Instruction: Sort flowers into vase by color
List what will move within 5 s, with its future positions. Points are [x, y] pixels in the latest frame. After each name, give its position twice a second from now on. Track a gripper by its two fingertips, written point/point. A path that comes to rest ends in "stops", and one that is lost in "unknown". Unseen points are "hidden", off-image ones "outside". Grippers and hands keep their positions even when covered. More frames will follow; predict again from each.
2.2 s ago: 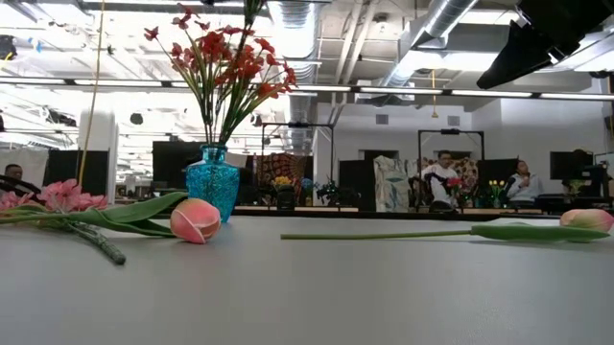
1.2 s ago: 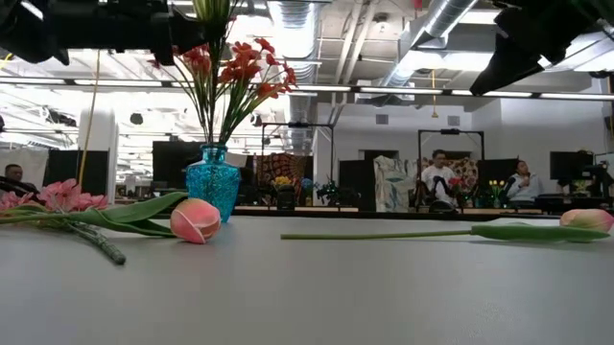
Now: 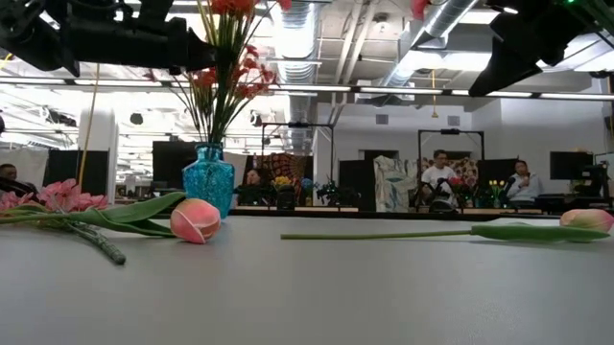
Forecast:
red flower bunch: [228, 55] [226, 56] [226, 58] [225, 60] [224, 63] [224, 66] [221, 67] [214, 67] [203, 67] [192, 67] [186, 67]
red flower bunch: [221, 90] [230, 86] [219, 92] [227, 88] [234, 84] [236, 81] [232, 82] [226, 81] [222, 80] stops
robot's left gripper: [236, 59]/[236, 59] [235, 55]/[236, 54] [232, 66]/[234, 65] [235, 61]/[236, 60] [228, 60]/[228, 59] [227, 80]/[228, 79] [227, 92]/[229, 90] [215, 102]/[223, 96] [194, 95]/[202, 91] [190, 104]/[201, 100] [177, 111]/[189, 107]
robot's right gripper: [469, 93]/[475, 93] [470, 93]/[475, 92] [470, 65]/[473, 65] stops

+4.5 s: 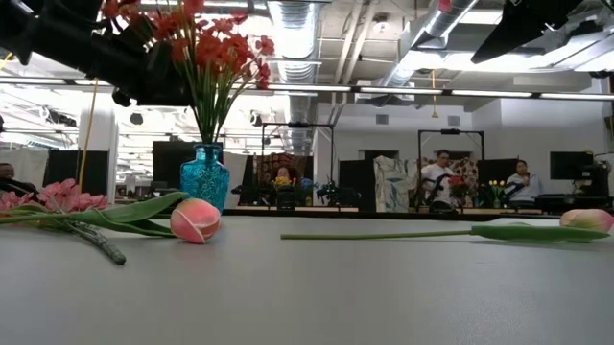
red flower bunch: [192, 67] [186, 67] [184, 68] [186, 70] [183, 71] stops
robot's left gripper: [190, 104]/[201, 100] [177, 111]/[189, 107] [176, 110]/[190, 99] [182, 126]/[198, 118] [167, 146]/[181, 145] [165, 123]/[176, 120] [147, 108]/[156, 100] [112, 123]/[121, 108] [100, 124]/[104, 107] [94, 116]/[97, 103] [98, 83]/[98, 82]

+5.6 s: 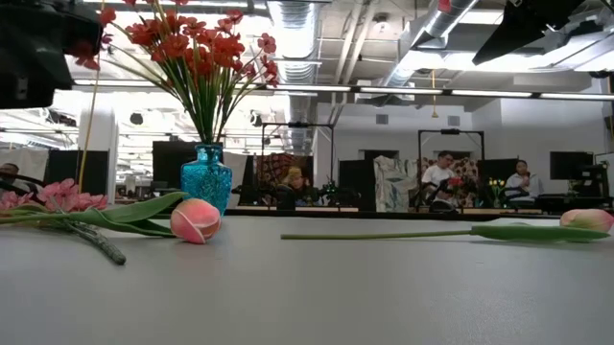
pink flower bunch: [59, 211] [59, 211] [59, 211] [59, 211] [59, 211] [60, 212] [64, 214] [98, 186] [139, 152] [178, 116] [201, 78]
pink tulip: [144, 218] [144, 218] [144, 218] [144, 218] [144, 218] [145, 218] [147, 218] [158, 210] [170, 200] [185, 195] [192, 214]
robot's left gripper: [67, 85]/[67, 85] [24, 100]/[24, 100] [49, 149]/[52, 135] [20, 189]/[44, 177] [41, 198]/[86, 183] [37, 224]/[88, 214] [49, 232]/[84, 226] [98, 221]/[99, 221] [108, 188]/[108, 188] [177, 118]/[177, 118] [211, 73]/[211, 73]

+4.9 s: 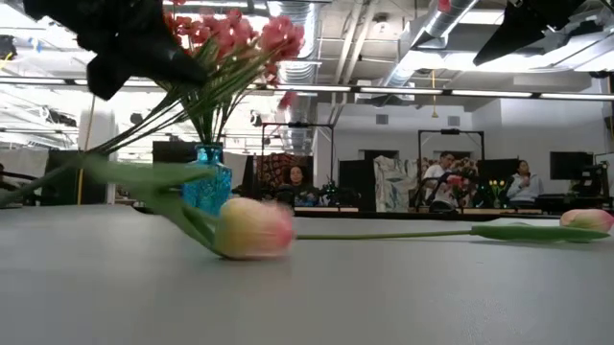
pink flower bunch: [201, 81] [201, 62] [219, 43] [245, 42] [269, 39] [291, 34] [311, 21] [322, 14] [374, 17] [393, 16] [411, 15]
pink tulip: [201, 209] [155, 234] stops
robot's left gripper: [205, 81]/[205, 81] [217, 61]/[217, 61] [234, 32]/[234, 31] outside outside outside outside outside outside outside outside
robot's right gripper: [473, 63]/[474, 62] [484, 65]/[484, 63] [499, 61]/[499, 61] [500, 43]/[500, 46] outside outside outside outside outside outside outside

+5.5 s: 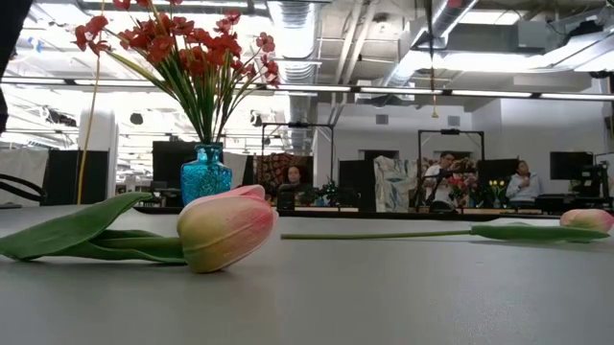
pink flower bunch: [430, 14] [432, 14] [457, 11] hidden hidden hidden hidden hidden hidden [590, 2] [588, 3]
robot's left gripper: outside outside outside outside outside [336, 9]/outside [337, 3]/outside outside outside outside outside

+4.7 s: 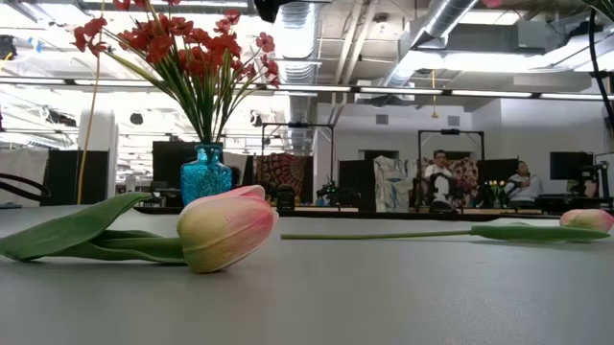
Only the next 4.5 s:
pink flower bunch: [590, 2] [587, 4] [583, 7] [583, 8] stops

